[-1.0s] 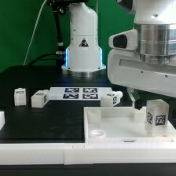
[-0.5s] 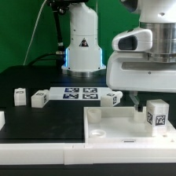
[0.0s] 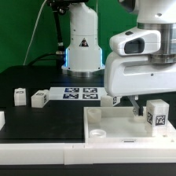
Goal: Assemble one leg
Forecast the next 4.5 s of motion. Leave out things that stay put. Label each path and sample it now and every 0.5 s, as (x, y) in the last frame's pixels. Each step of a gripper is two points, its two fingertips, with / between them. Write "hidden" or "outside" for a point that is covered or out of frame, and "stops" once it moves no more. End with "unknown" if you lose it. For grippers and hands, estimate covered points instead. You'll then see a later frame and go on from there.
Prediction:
white table leg with tags: (157, 119) (157, 119) (157, 119) (157, 120) (158, 120) (158, 120) (158, 120) (155, 120) (148, 120) (141, 120)
white square tabletop: (128, 126) (128, 126) (128, 126) (128, 126) (128, 127) (128, 127) (128, 127) (126, 126) (119, 126) (113, 125)
gripper: (142, 114)/(174, 111) (151, 113)/(166, 112) (150, 111)/(165, 115) (153, 110)/(162, 116) (148, 109)/(167, 118) (142, 110)/outside (140, 114)/(174, 112) (148, 114)/(166, 112) (148, 112)/(164, 114) (135, 111)/(149, 115)

